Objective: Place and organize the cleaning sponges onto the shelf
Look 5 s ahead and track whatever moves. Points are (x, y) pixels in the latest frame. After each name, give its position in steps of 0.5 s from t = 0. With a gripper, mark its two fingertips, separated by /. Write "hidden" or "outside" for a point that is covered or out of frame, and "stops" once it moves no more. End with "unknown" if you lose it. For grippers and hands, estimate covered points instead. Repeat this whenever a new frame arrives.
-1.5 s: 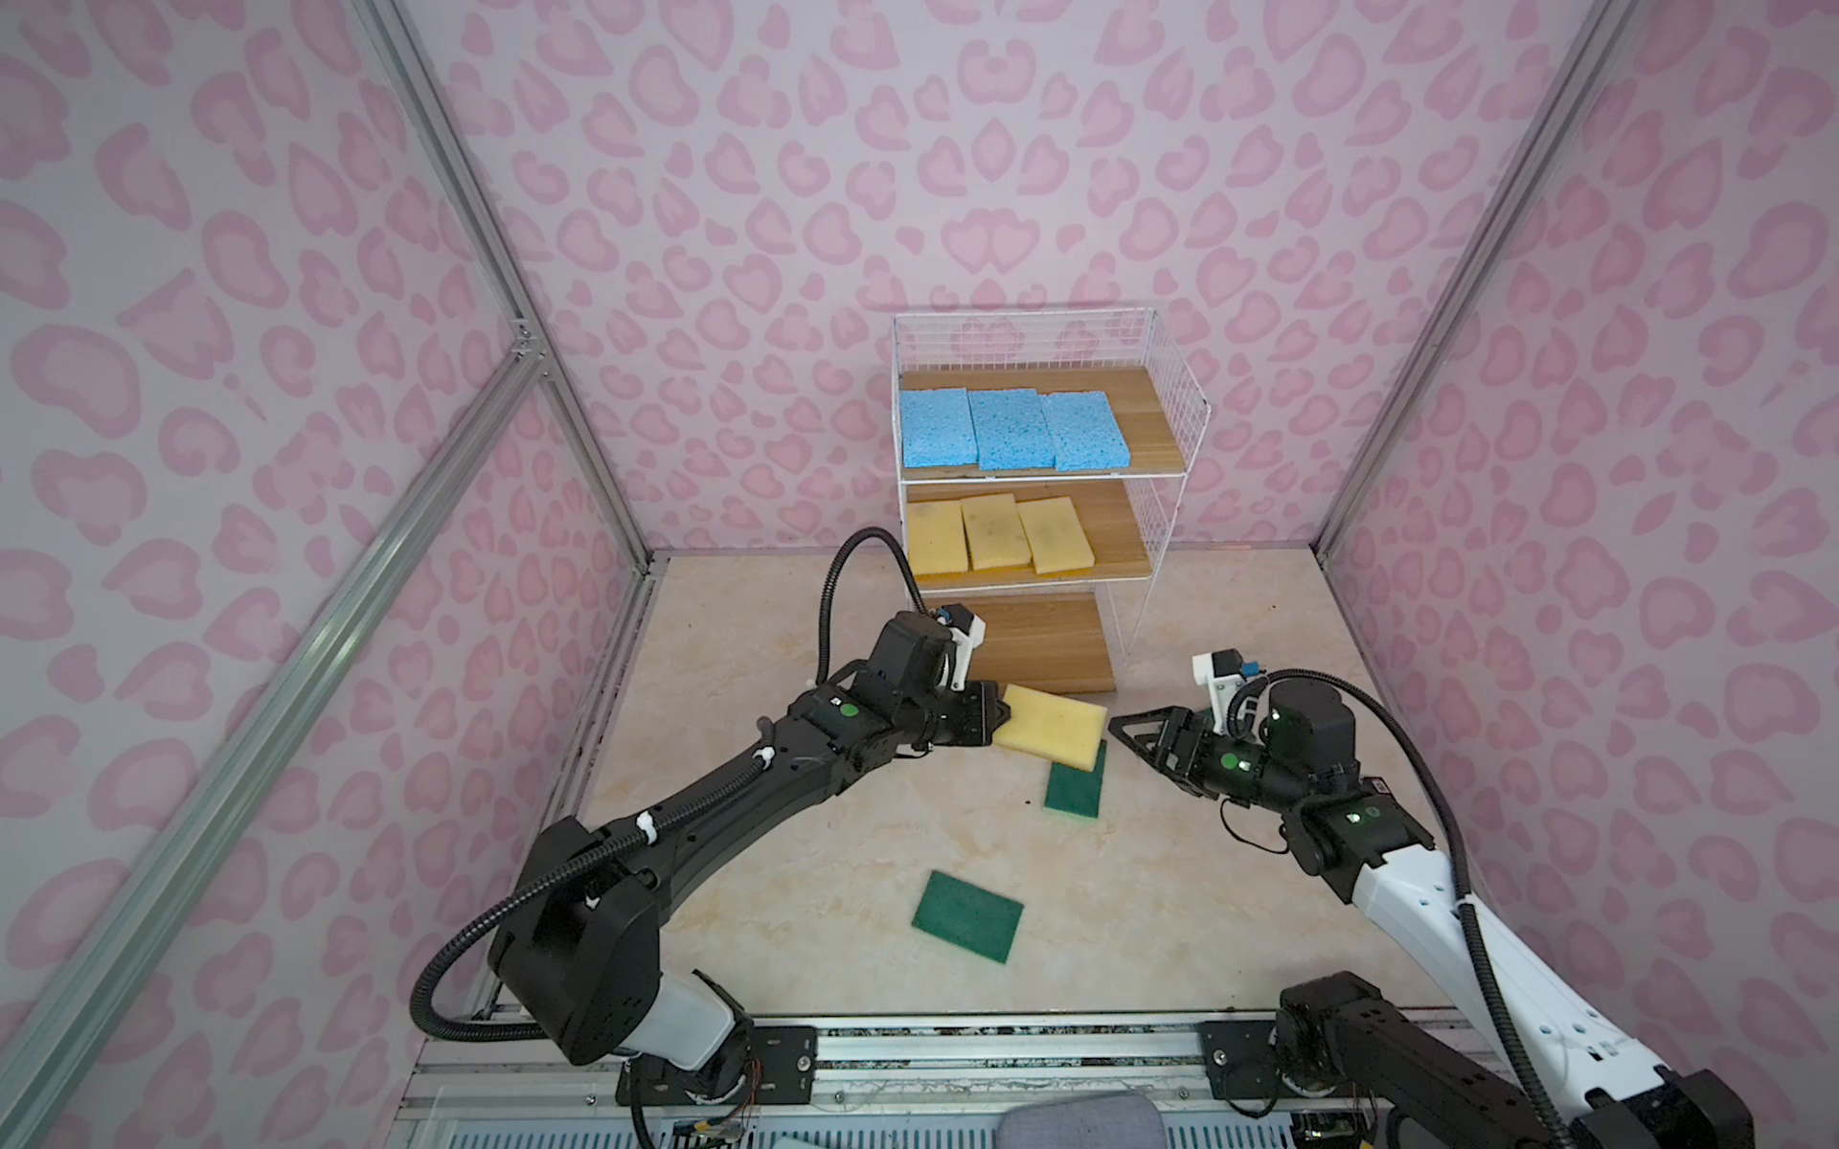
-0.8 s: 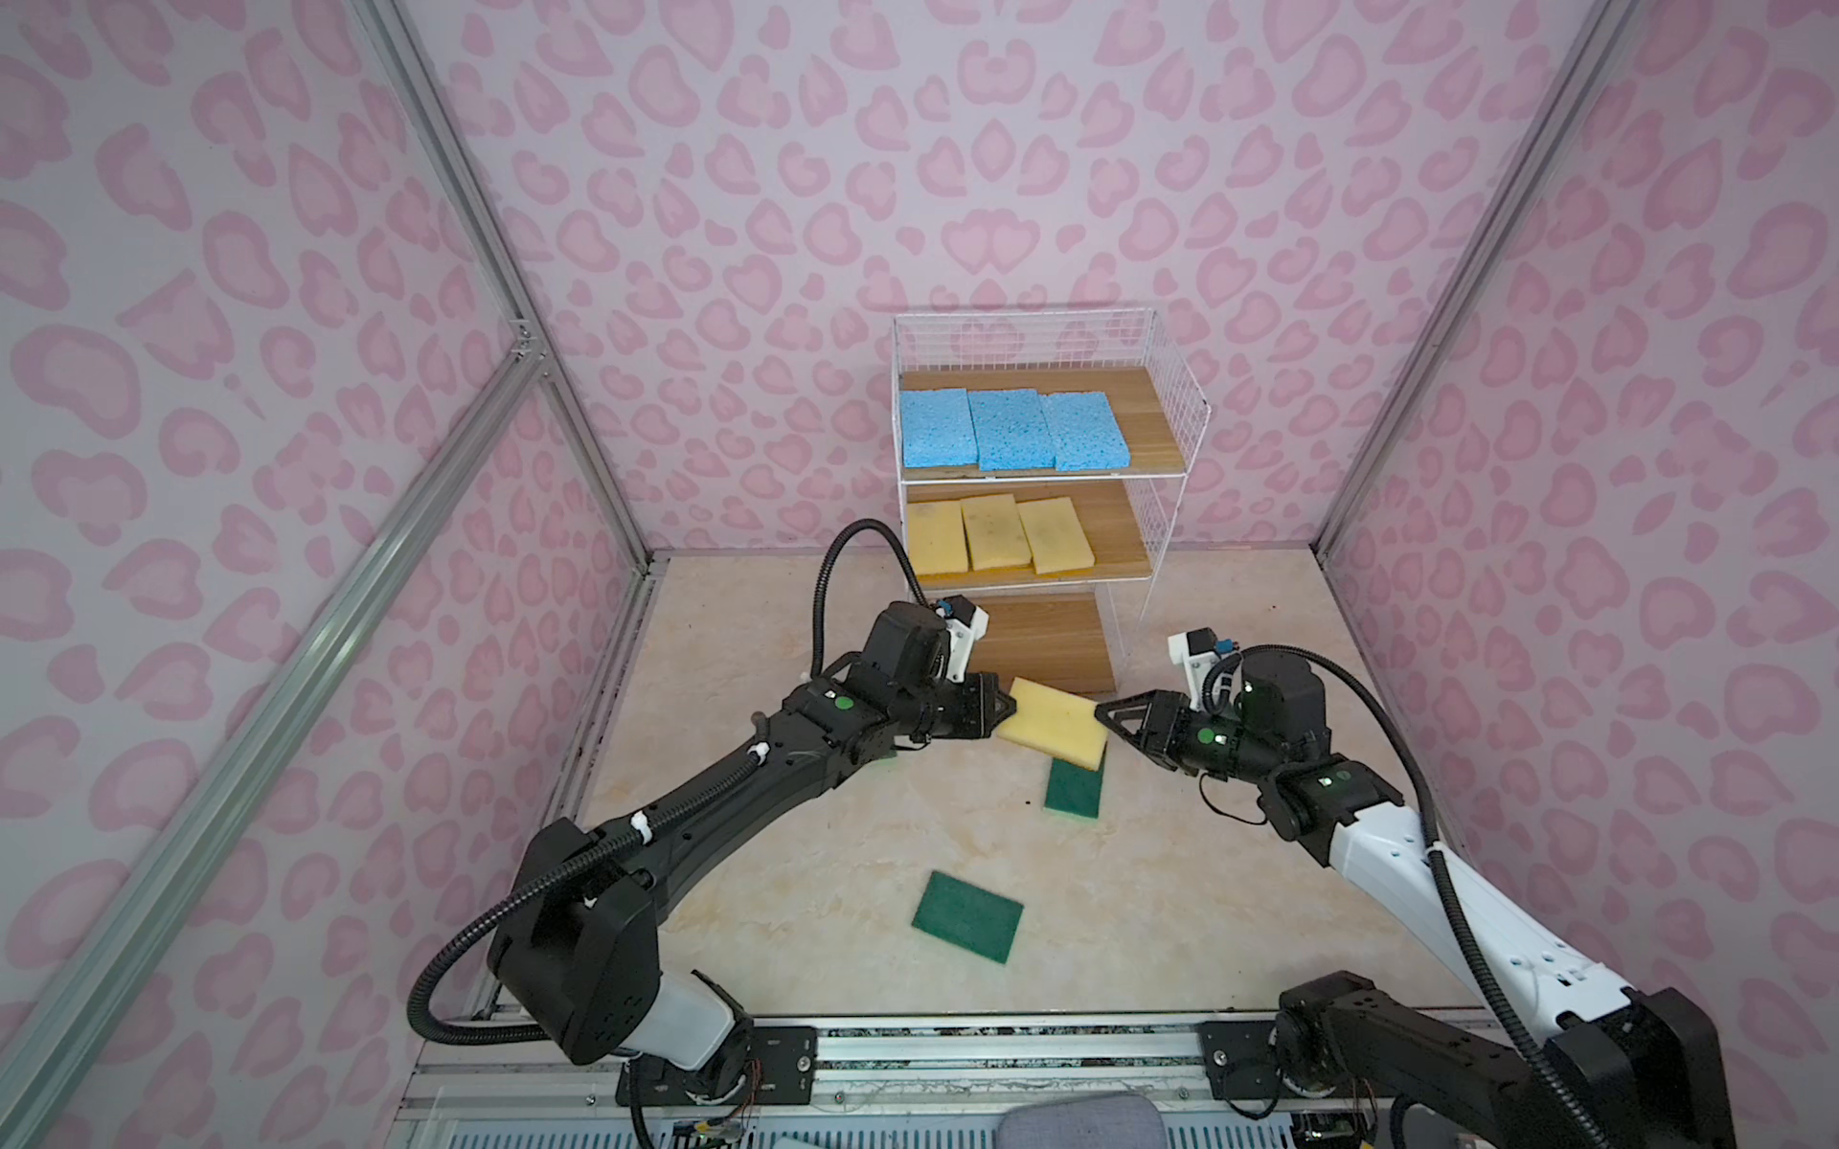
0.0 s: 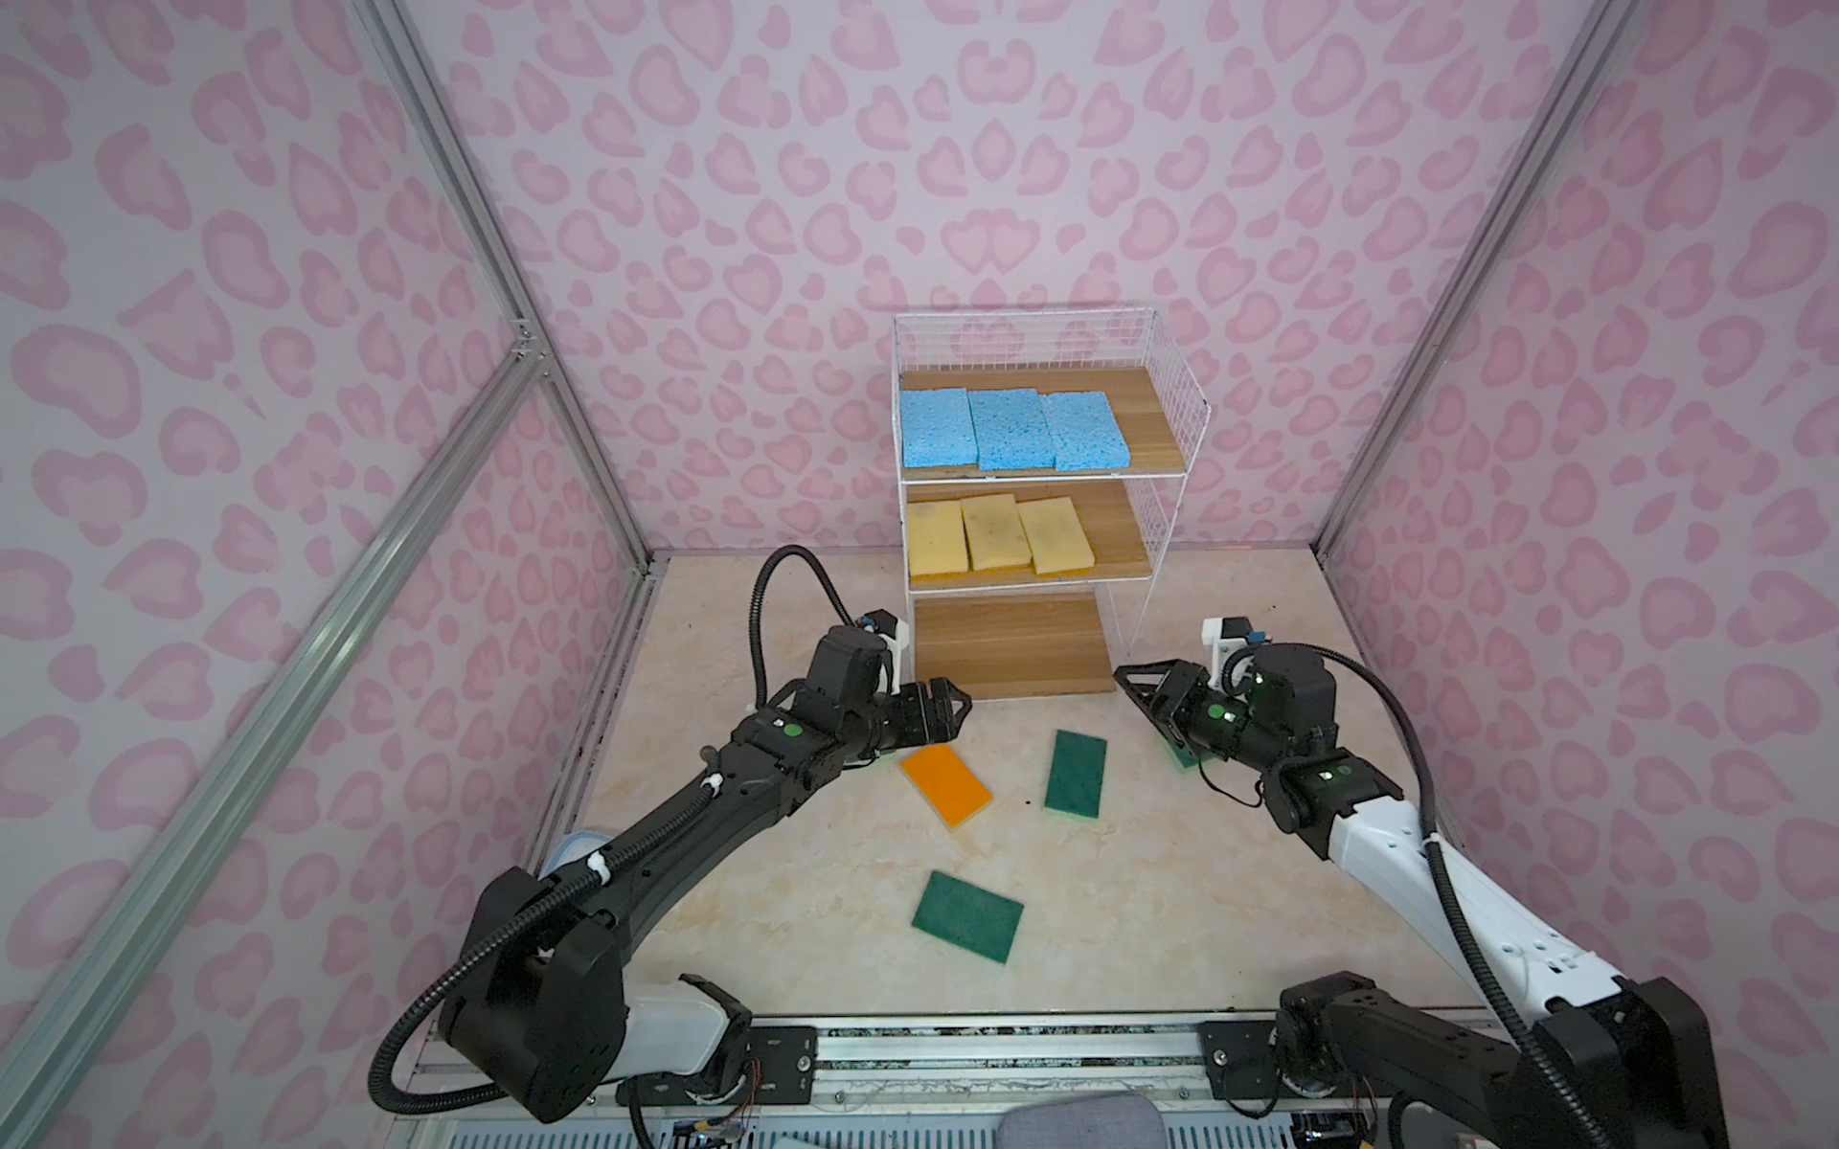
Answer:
yellow sponge with orange underside: (945, 781) (944, 776) (942, 770) (956, 755) (969, 741) (986, 710) (1007, 666) (1027, 623) (1043, 618) (1068, 610) (1108, 584)
robot's left gripper: (918, 711)/(972, 704) (946, 769)/(981, 779) (956, 798)/(998, 822) (951, 795)/(980, 814) (971, 793)/(973, 794) (973, 700)/(975, 700) (999, 639)/(999, 638) (1006, 624)/(1006, 623) (1009, 624)/(1008, 620) (959, 637)/(979, 619) (877, 678)/(927, 665)
robot's right gripper: (1116, 671)/(1127, 688) (1098, 680)/(1118, 700) (1116, 690)/(1136, 710) (1131, 692)/(1150, 713) (1133, 689)/(1152, 710) (1114, 687)/(1136, 709) (1074, 654)/(1084, 668) (1057, 601)/(1056, 610) (1063, 606)/(1062, 607) (1112, 628)/(1113, 630) (1174, 618)/(1174, 622)

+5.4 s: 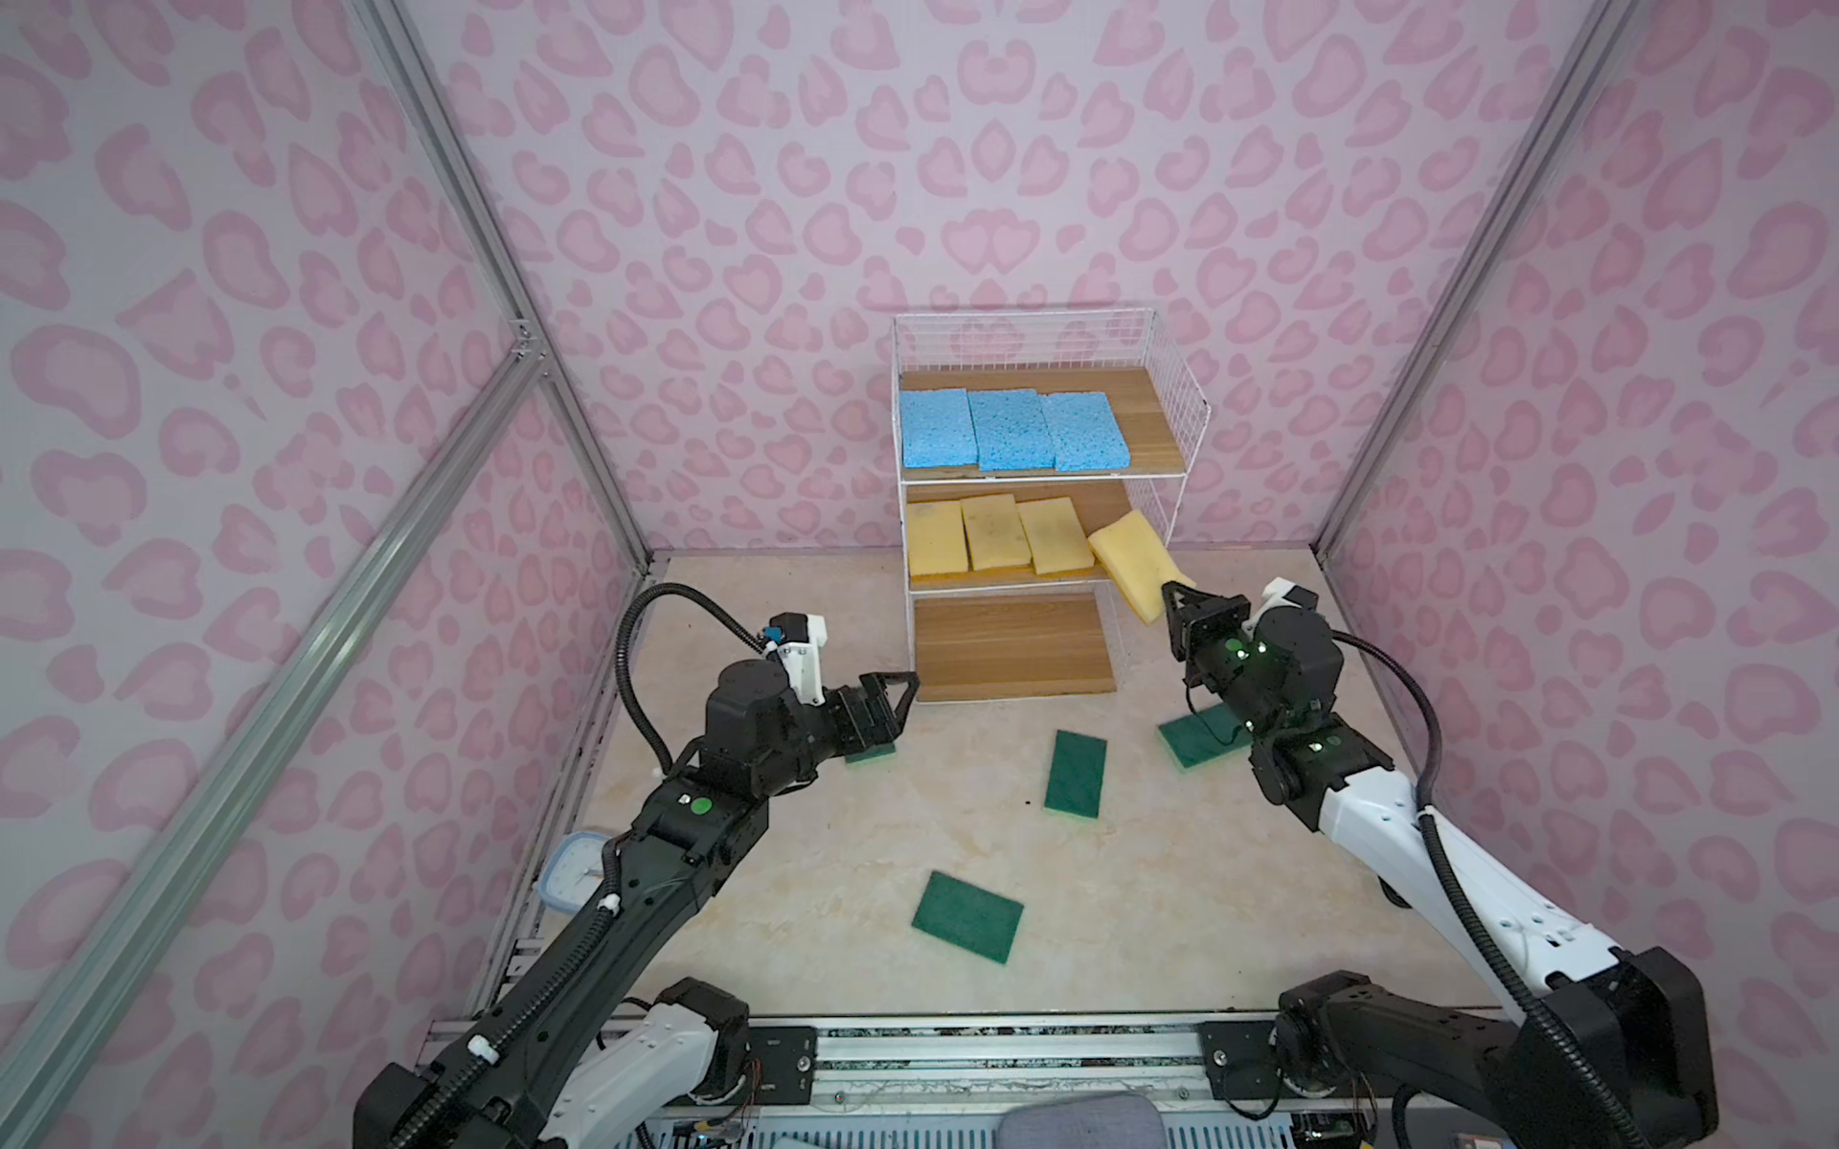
yellow sponge with orange underside: (1141, 563) (1132, 557) (1123, 552) (1121, 558) (1129, 583) (1136, 607) (1106, 627) (1067, 646) (1034, 649) (1002, 653) (969, 657)
robot's left gripper: (861, 692)/(916, 679) (855, 701)/(912, 691) (851, 715)/(908, 709) (850, 718)/(908, 713) (851, 720)/(911, 717) (899, 725)/(949, 725) (939, 683)/(989, 681) (983, 657)/(1027, 653) (1002, 632)/(1008, 631) (942, 635)/(946, 633) (911, 648)/(914, 644)
robot's right gripper: (1168, 585)/(1168, 590) (1132, 574)/(1132, 576) (1129, 592)/(1130, 594) (1133, 582)/(1134, 584) (1159, 587)/(1160, 589) (1177, 630)/(1177, 631) (1101, 656)/(1101, 657) (1073, 663)/(1074, 664) (1083, 649)/(1086, 675) (1008, 744)/(1063, 702) (1009, 738)/(1044, 690)

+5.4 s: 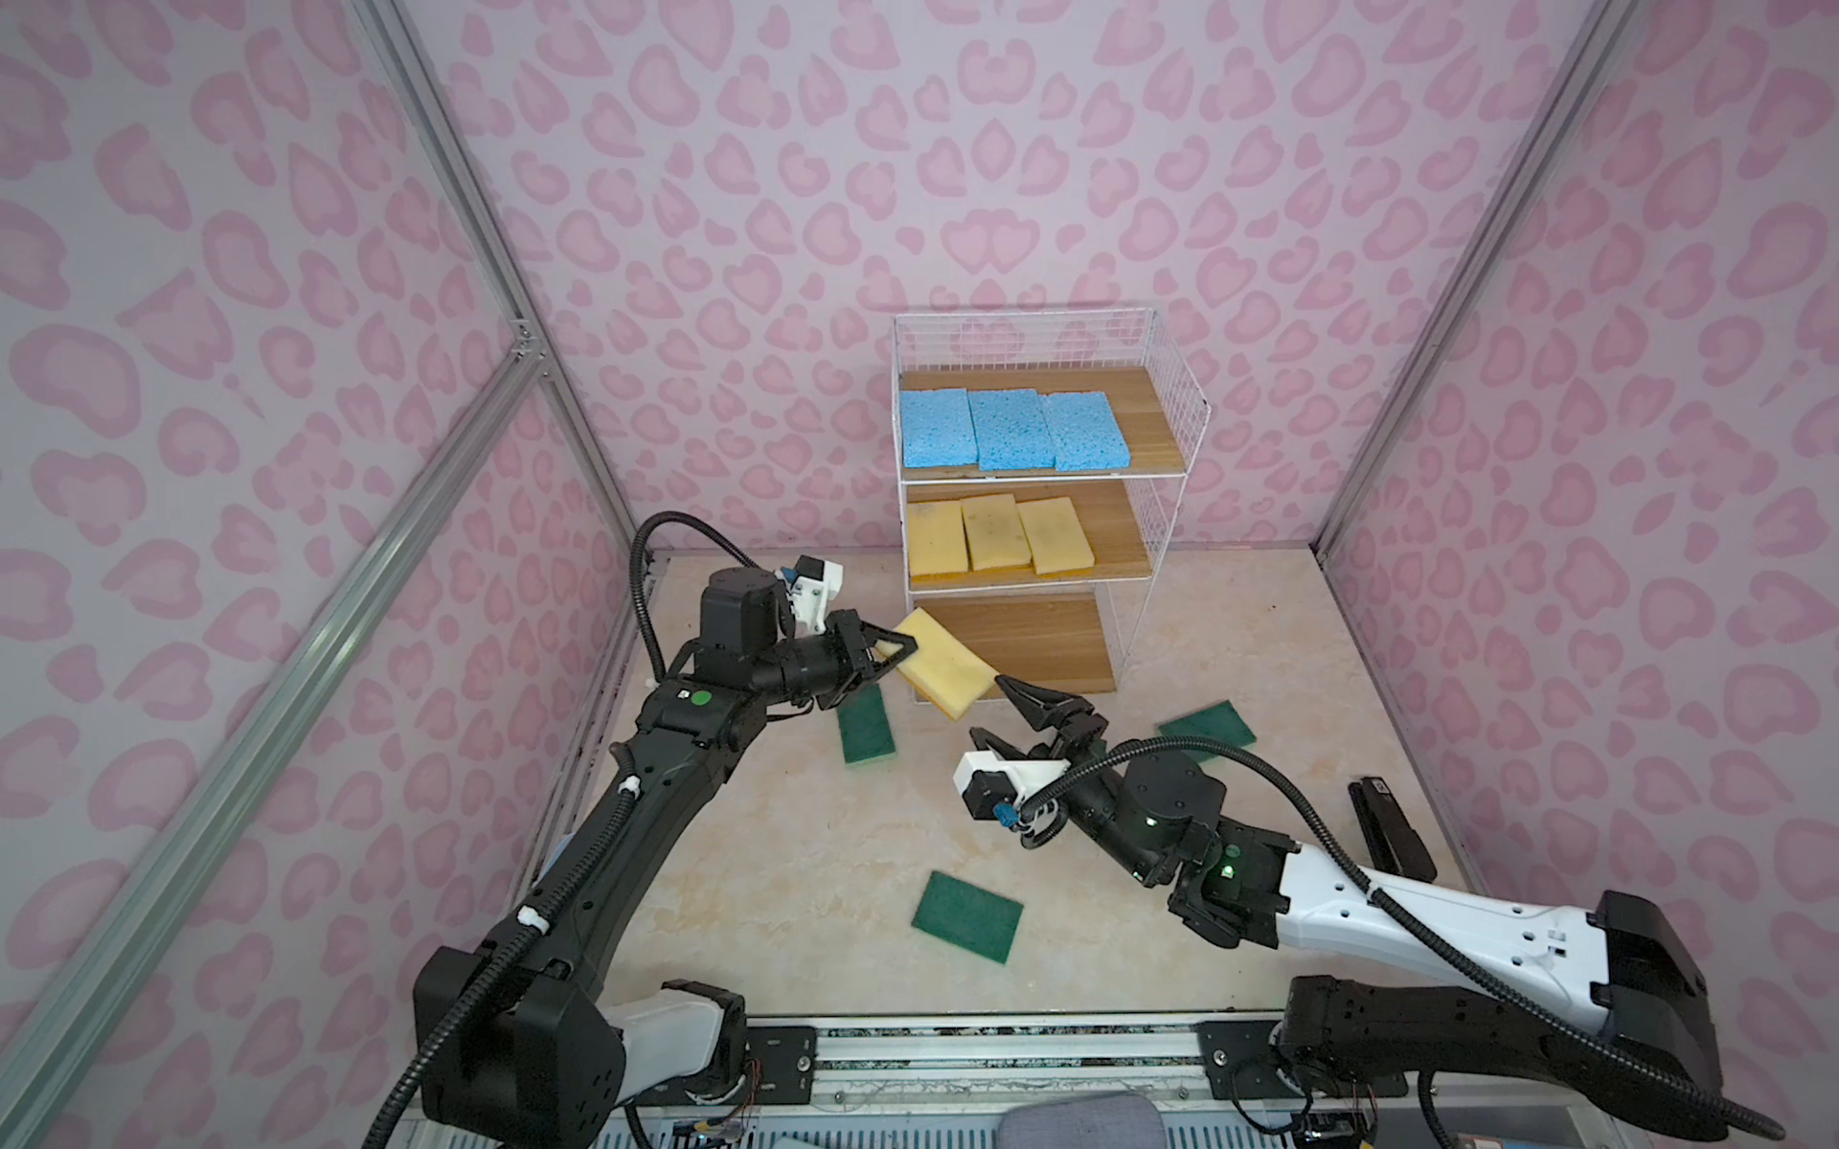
yellow sponge with orange underside: (942, 661) (944, 659) (945, 658) (945, 658) (946, 657) (948, 653) (974, 635) (1028, 605) (1089, 574) (1137, 548) (1132, 546)
robot's left gripper: (912, 647)/(915, 644) (914, 641)/(917, 637) (916, 642)/(919, 639) (918, 642)/(920, 640) (918, 639)/(920, 636) (918, 634)/(919, 632) (899, 646)/(927, 618) (817, 698)/(871, 676) (810, 720)/(869, 704) stops
robot's right gripper: (974, 729)/(998, 681) (963, 730)/(976, 692) (958, 705)/(965, 687) (965, 696)/(968, 690) (963, 710)/(989, 660) (956, 686)/(968, 661) (974, 670)/(976, 666) (1080, 614)/(1084, 610) (1127, 581)/(1129, 579) stops

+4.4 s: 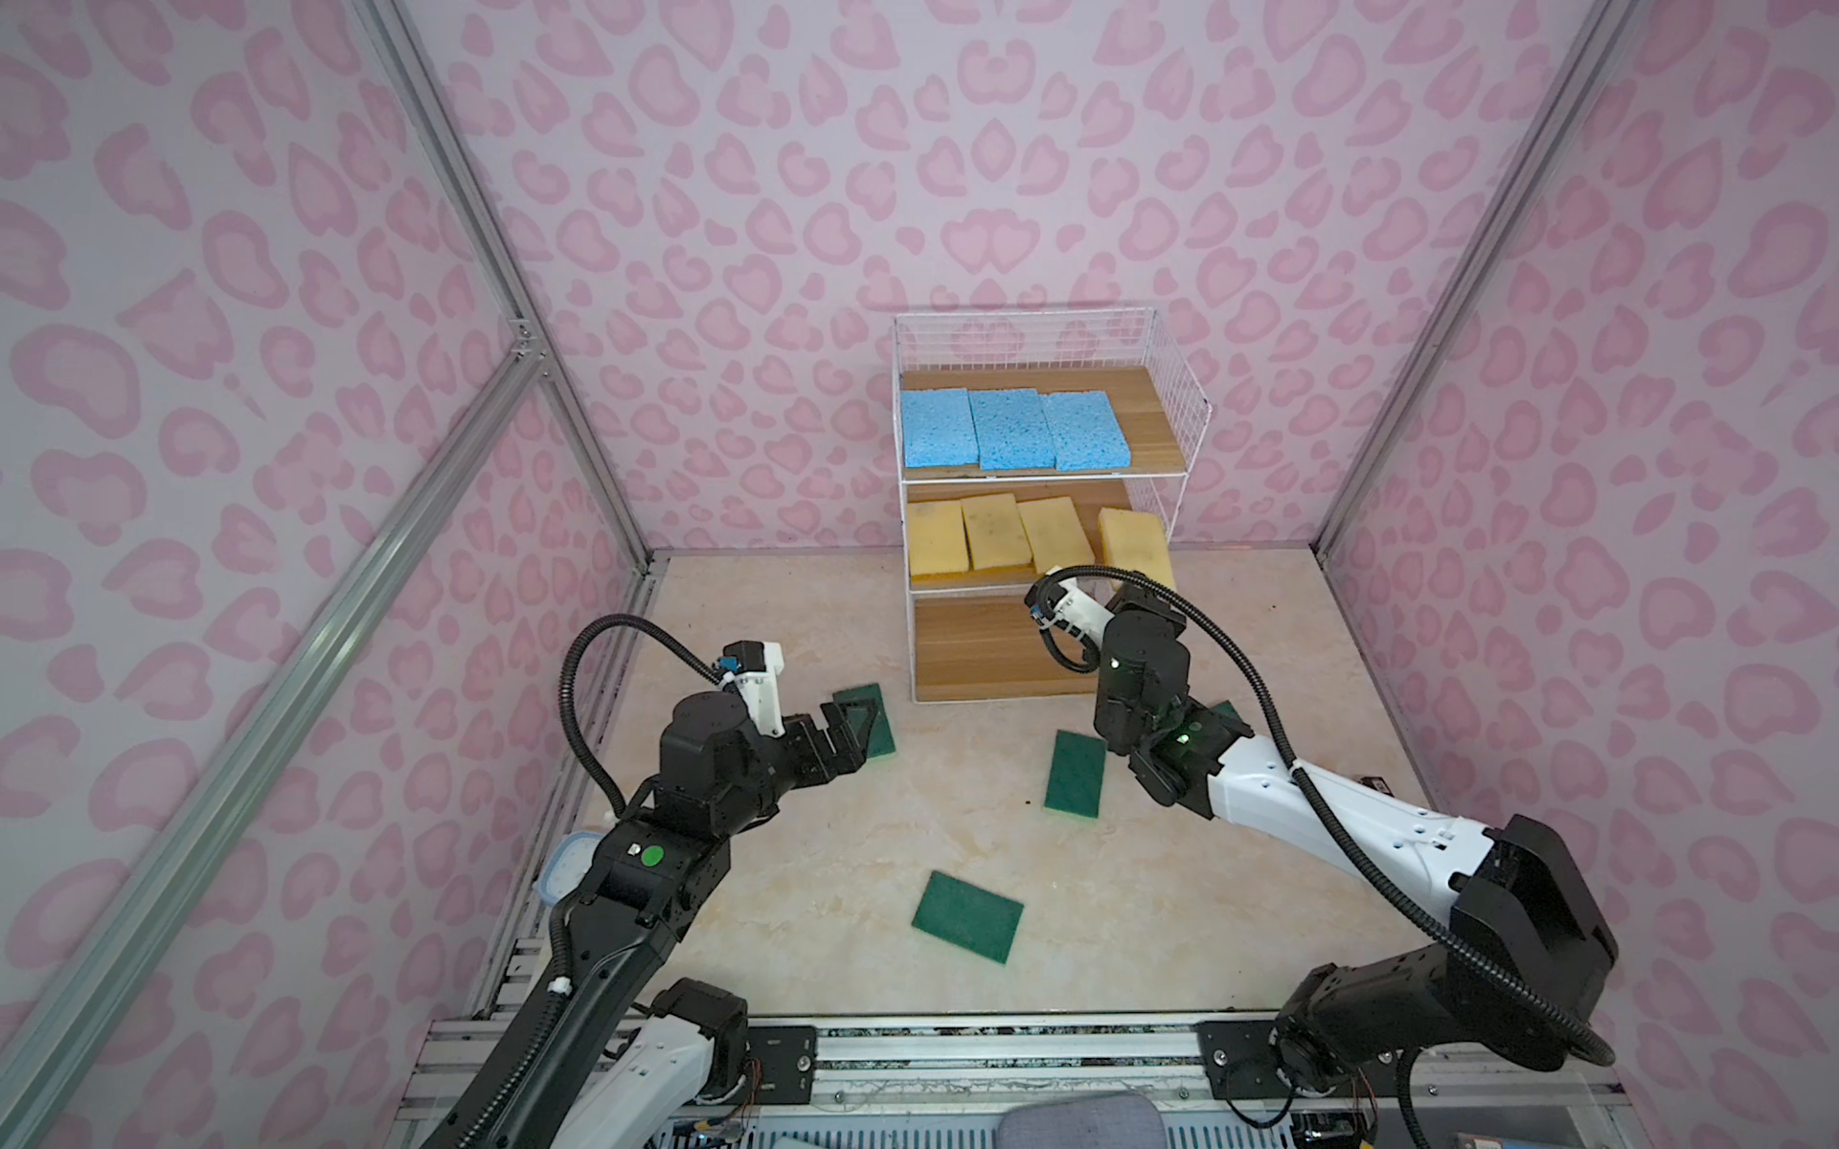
robot's right gripper: (1138, 579)/(1140, 577) (1132, 582)/(1135, 579) (1137, 584)/(1140, 580) (1149, 580)/(1155, 576) (1136, 569)/(1141, 565) (1131, 575)/(1159, 554) (1136, 575)/(1145, 568) (1128, 565)/(1132, 562) (1127, 550)/(1142, 537) stops

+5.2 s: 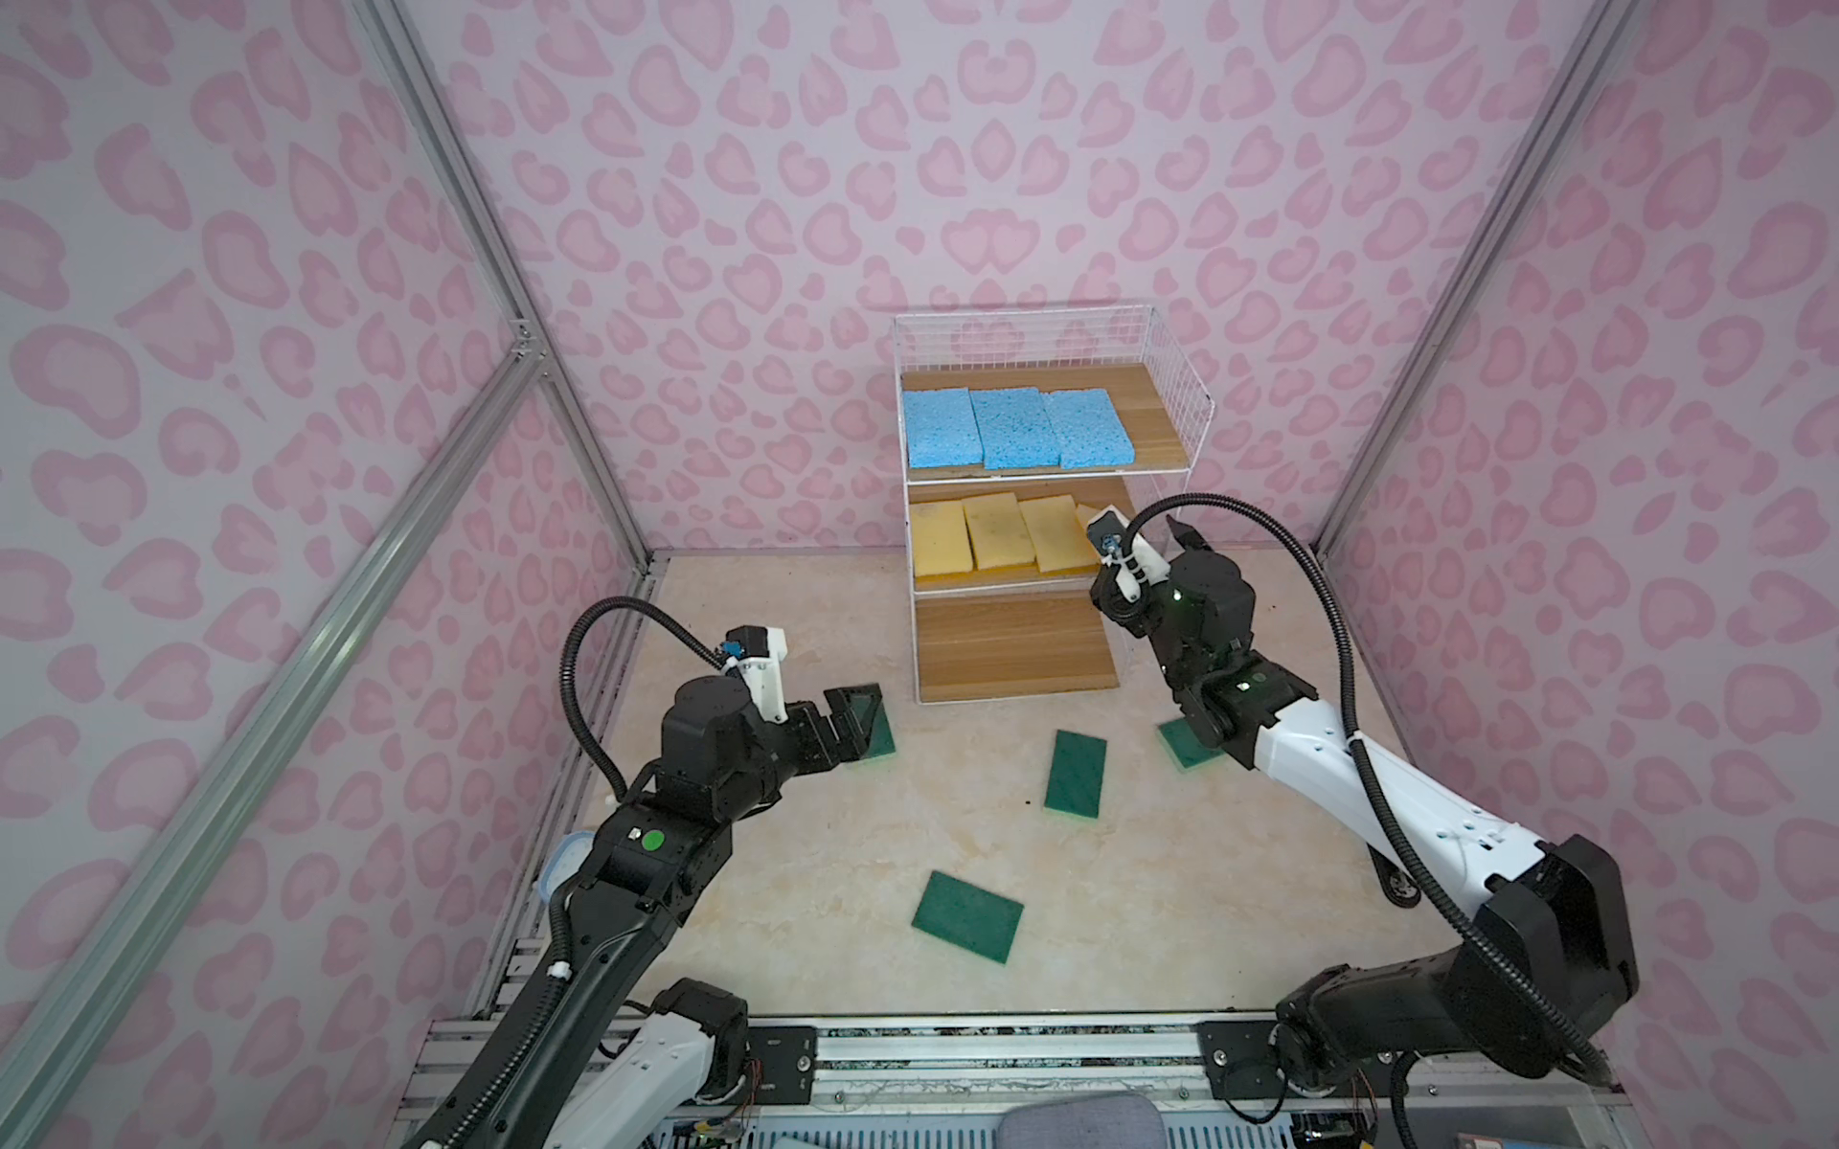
robot's right gripper: (1109, 560)/(1168, 521) (1114, 582)/(1167, 549) (1132, 563)/(1143, 557) (1126, 538)/(1137, 532) (1102, 560)/(1162, 528) (1128, 568)/(1195, 551) (1200, 573)/(1207, 608) (1152, 547)/(1132, 578) (1146, 536)/(1127, 564) (1132, 540)/(1120, 559) (1126, 541)/(1121, 551)

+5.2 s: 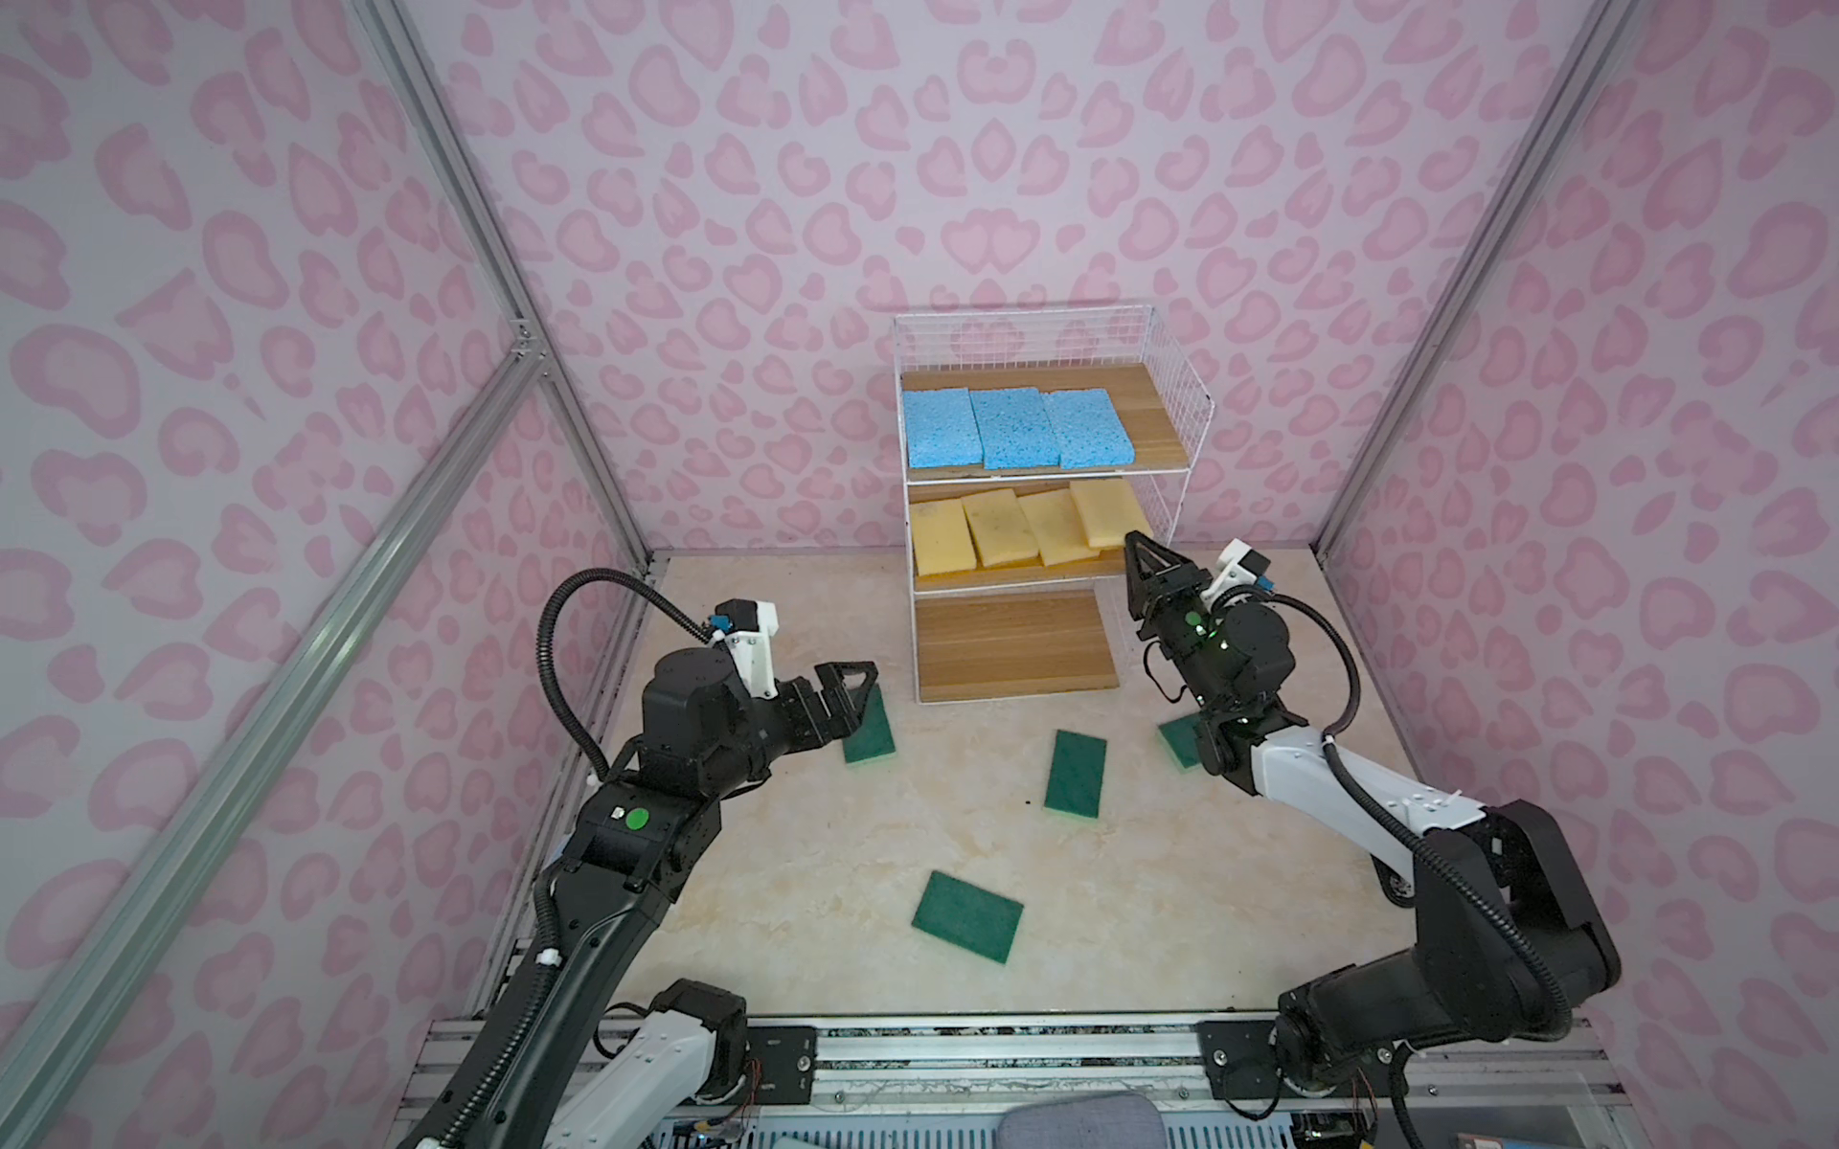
dark green scouring sponge: (862, 724) (862, 724) (862, 724) (862, 724) (862, 724) (862, 724) (863, 723) (864, 722) (871, 720) (904, 716) (937, 712)
robot's left gripper: (813, 684)/(874, 669) (812, 687)/(872, 671) (813, 688)/(873, 672) (813, 689)/(874, 673) (814, 691)/(874, 674) (821, 707)/(877, 689) (820, 748)/(876, 726) (829, 737)/(862, 722) (848, 726)/(849, 726) (855, 721)/(856, 721) (911, 713)/(912, 712)
robot's right gripper: (1132, 534)/(1129, 544) (1142, 513)/(1146, 520) (1140, 537)/(1148, 545) (1136, 539)/(1140, 548) (1139, 530)/(1145, 553) (1149, 545)/(1161, 579) (1152, 624)/(1178, 656) (1149, 666)/(1174, 695) (1126, 683)/(1150, 708) (1071, 709)/(1100, 729) (1001, 722)/(1026, 731)

